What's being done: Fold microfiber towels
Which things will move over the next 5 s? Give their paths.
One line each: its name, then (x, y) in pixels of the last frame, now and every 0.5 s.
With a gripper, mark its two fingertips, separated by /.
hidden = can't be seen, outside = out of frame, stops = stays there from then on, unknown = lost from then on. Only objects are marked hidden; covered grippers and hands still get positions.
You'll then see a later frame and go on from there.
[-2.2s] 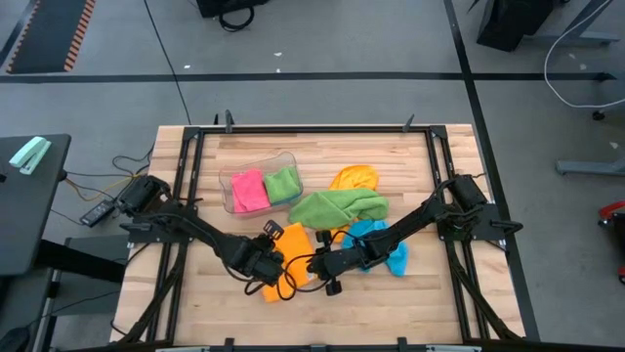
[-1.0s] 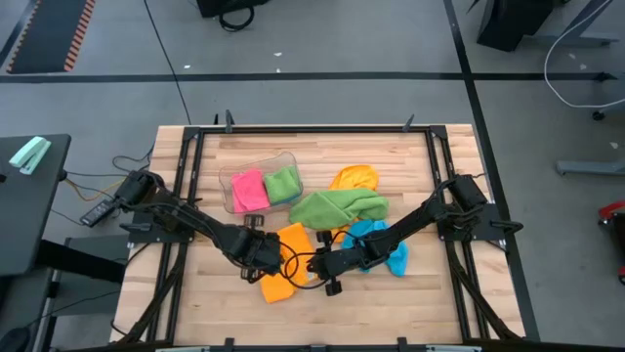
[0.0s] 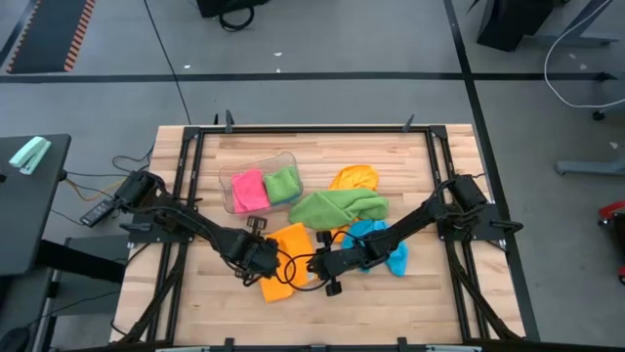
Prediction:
robot's left gripper: (260, 244)/(260, 245) (264, 245)/(263, 246) (267, 243)/(266, 244) (267, 237)/(266, 239) (270, 235)/(268, 236) (269, 241)/(266, 246) (289, 240)/(288, 247) (292, 233)/(291, 243) (289, 234)/(289, 241) (282, 240)/(282, 244) (270, 237)/(270, 244)
robot's right gripper: (308, 269)/(307, 263) (305, 270)/(304, 263) (289, 282)/(288, 275) (291, 289)/(289, 283) (292, 291)/(290, 285) (295, 289)/(293, 283) (302, 272)/(301, 266) (310, 266)/(309, 260) stops

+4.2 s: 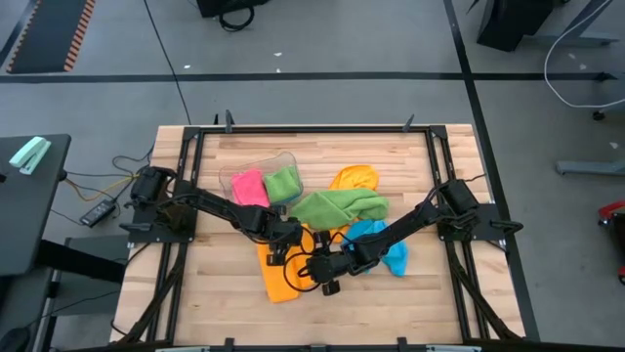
robot's left gripper: (287, 237)/(287, 241) (279, 238)/(279, 245) (266, 240)/(266, 246) (266, 240)/(266, 246) (268, 241)/(268, 247) (268, 242)/(268, 244) (263, 244)/(263, 244) (257, 247)/(257, 249) (256, 247)/(256, 250) (268, 247)/(265, 255) (266, 262)/(259, 274)

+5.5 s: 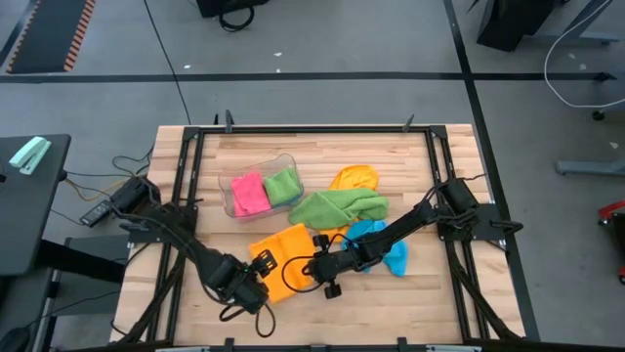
robot's left gripper: (265, 271)/(252, 281) (286, 271)/(277, 282) (296, 254)/(290, 264) (312, 244)/(309, 252) (314, 246)/(311, 253) (315, 243)/(310, 250) (319, 230)/(314, 238) (316, 233)/(312, 239) (311, 238)/(307, 244) (315, 240)/(306, 250) (307, 244)/(305, 247)
robot's right gripper: (309, 274)/(307, 268) (312, 272)/(311, 266) (325, 259)/(325, 252) (340, 257)/(340, 251) stops

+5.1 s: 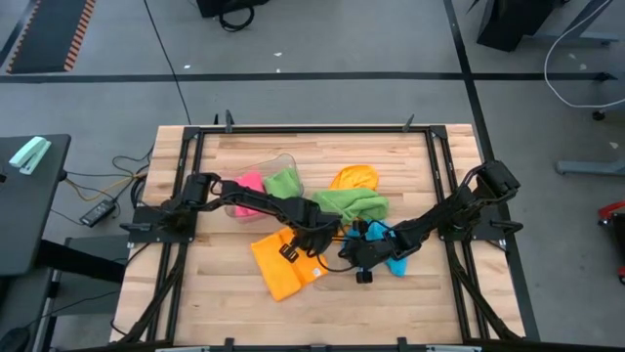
orange microfiber towel with white tag: (289, 261) (287, 259) (287, 257) (286, 255) (287, 254) (286, 254) (282, 255) (280, 256) (279, 256) (275, 258) (274, 258)
robot's left gripper: (306, 245)/(305, 246) (303, 240)/(302, 240) (302, 230)/(302, 231) (299, 244)/(298, 244) (289, 248)/(289, 248) (284, 243)/(284, 244) (280, 256)/(279, 256) (274, 262)/(274, 263) (273, 262)/(272, 263) (266, 263)/(265, 267) (266, 261)/(263, 268)
robot's right gripper: (342, 256)/(342, 250) (343, 255)/(342, 249) (343, 255)/(343, 249) (342, 255)/(342, 249) (342, 257)/(341, 251) (333, 261)/(332, 255) (326, 261)/(326, 255) stops

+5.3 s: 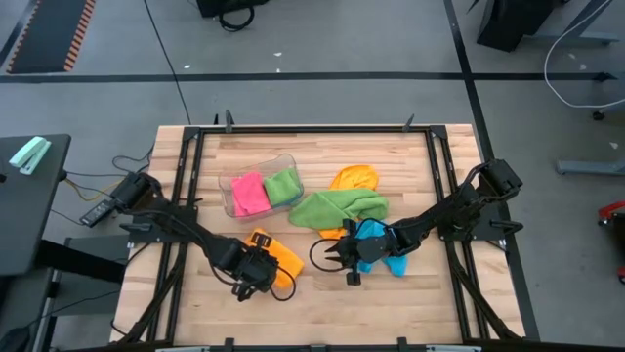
robot's left gripper: (266, 263)/(261, 274) (274, 274)/(270, 286) (288, 257)/(288, 269) (263, 243)/(265, 254) (251, 241)/(254, 251) (255, 241)/(257, 251) (273, 230)/(276, 240) (265, 226)/(269, 236) (272, 243)/(272, 253) (279, 251)/(277, 262) (275, 240)/(275, 251)

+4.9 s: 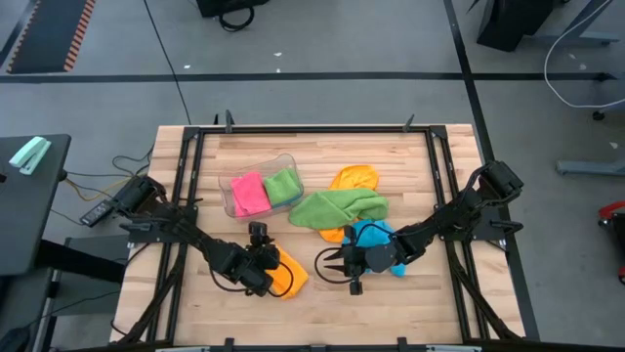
robot's left gripper: (274, 240)/(274, 250) (278, 252)/(277, 263) (282, 256)/(281, 267) (282, 258)/(281, 269) (280, 257)/(278, 268) (274, 259)/(272, 270) (276, 257)/(275, 267) (276, 259)/(274, 269) (277, 259)/(274, 269) (273, 270)/(269, 281) (276, 277)/(273, 288)
robot's right gripper: (324, 266)/(324, 260) (324, 266)/(323, 260) (325, 261)/(325, 255) (313, 271)/(313, 264) (302, 287)/(300, 281) (303, 290)/(301, 278) (303, 285)/(300, 273) (305, 283)/(302, 269) (304, 289)/(299, 272) (305, 304)/(297, 285) (297, 299)/(290, 280)

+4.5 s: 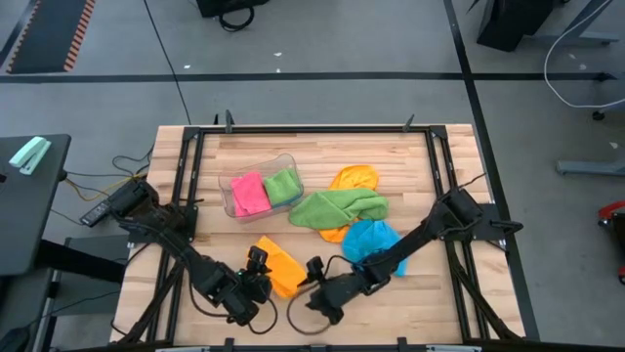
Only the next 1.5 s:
robot's right gripper: (305, 304)/(297, 285) (297, 299)/(290, 280) stops

